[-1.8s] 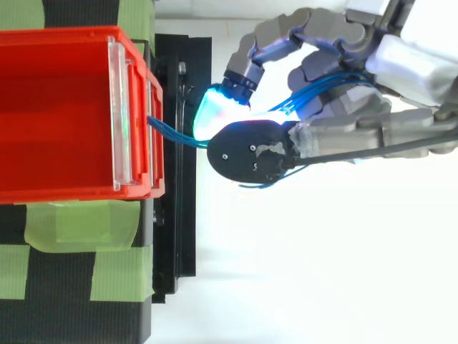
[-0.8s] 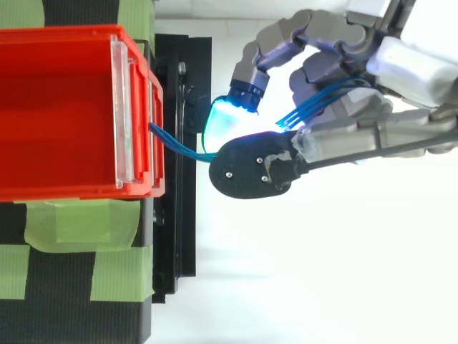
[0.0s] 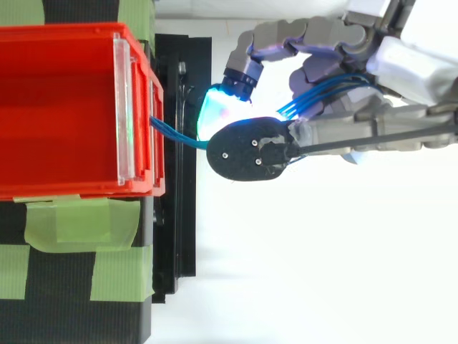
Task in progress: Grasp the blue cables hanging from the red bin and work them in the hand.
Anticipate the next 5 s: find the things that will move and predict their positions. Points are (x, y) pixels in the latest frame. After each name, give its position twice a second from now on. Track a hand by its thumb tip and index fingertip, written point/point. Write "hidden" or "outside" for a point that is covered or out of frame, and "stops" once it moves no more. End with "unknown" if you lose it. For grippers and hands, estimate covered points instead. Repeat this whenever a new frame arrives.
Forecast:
blue cable bundle: (279, 116) (281, 120) (283, 124) (284, 127) (286, 130) (288, 133) (286, 109) (287, 77) (289, 54) (290, 40) (289, 34)
robot hand: (215, 151)/(210, 138) (218, 156)/(208, 139) (223, 158)/(205, 138) (227, 164)/(210, 143) (231, 169)/(215, 148) (235, 174)/(220, 153) (245, 152)/(232, 140) (255, 114)/(244, 113) (255, 77)/(242, 83) (243, 53)/(230, 62) (239, 45)/(226, 51)

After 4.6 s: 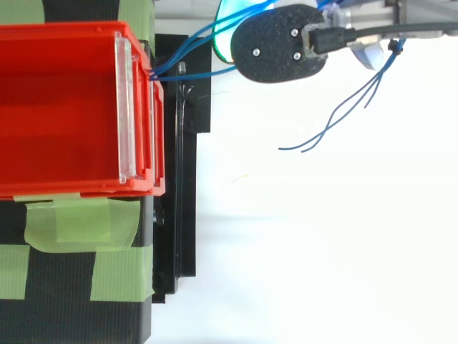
blue cable bundle: (290, 37) (289, 34) (288, 30) (289, 26) (291, 27) (289, 31) (288, 27) (289, 23) (290, 34) (290, 56) (290, 68)
robot hand: (240, 49)/(227, 57) (238, 44)/(226, 50) (236, 40)/(224, 42) (231, 34)/(222, 33) (231, 44)/(224, 37) (240, 63)/(232, 53) (232, 54)/(226, 45) (231, 44)/(222, 36) (232, 59)/(221, 50) (234, 91)/(224, 81) (234, 108)/(225, 98)

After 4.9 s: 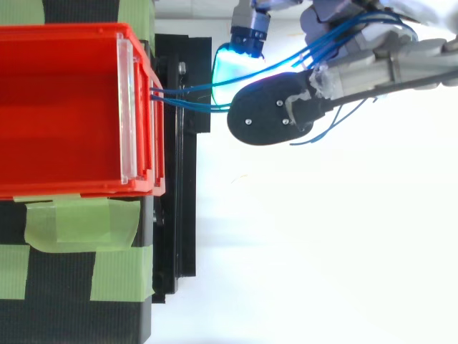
blue cable bundle: (290, 73) (290, 46) (292, 35) (294, 29) (303, 32) (313, 38) (319, 42) (322, 42) (322, 36) (318, 20) (316, 18)
robot hand: (236, 117)/(226, 105) (224, 72)/(218, 71) (228, 49)/(215, 55) (235, 32)/(214, 44) (255, 34)/(229, 47) (278, 40)/(249, 53) (294, 45)/(262, 57) (301, 46)/(266, 56) (315, 52)/(281, 49) (316, 5)/(290, 11) (312, 0)/(286, 2)

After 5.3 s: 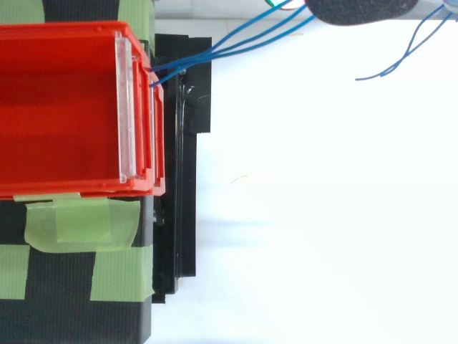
blue cable bundle: (316, 17) (316, 26) (317, 38) (318, 51) (318, 61) (316, 63) (316, 68) (317, 75) (318, 92) (318, 109) (319, 115)
robot hand: (316, 0)/(283, 2) (308, 27)/(279, 4) (308, 51)/(280, 30) (308, 74)/(281, 57) (301, 88)/(278, 75) (292, 87)/(272, 75) (287, 94)/(267, 80) (286, 103)/(266, 88) (288, 124)/(266, 104) (288, 138)/(263, 122) (289, 141)/(258, 130)

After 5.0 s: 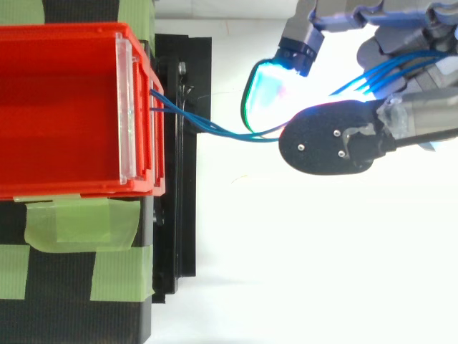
blue cable bundle: (319, 115) (314, 132) (311, 182) (309, 199) (309, 191) (308, 177) (306, 164) (309, 165) (311, 177) (314, 190) (315, 196)
robot hand: (289, 141)/(258, 130) (290, 150)/(247, 152) (289, 199)/(236, 210) (290, 212)/(232, 230) (292, 204)/(231, 222) (291, 182)/(215, 203) (291, 180)/(205, 191) (305, 208)/(214, 194) (320, 239)/(244, 224) (335, 270)/(278, 258) (340, 286)/(293, 273)

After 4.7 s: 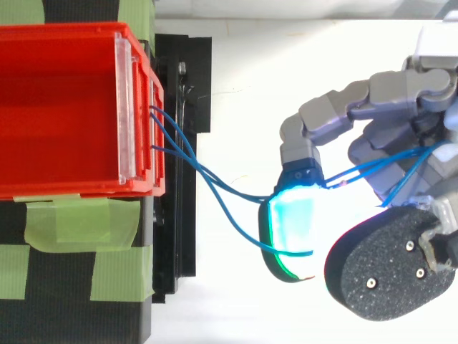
blue cable bundle: (315, 195) (315, 196) (312, 191) (312, 185) (310, 186) stops
robot hand: (341, 282)/(292, 272) (340, 288)/(293, 274) (316, 281)/(288, 264) (316, 272)/(288, 257) (313, 277)/(284, 260) (311, 282)/(281, 262) stops

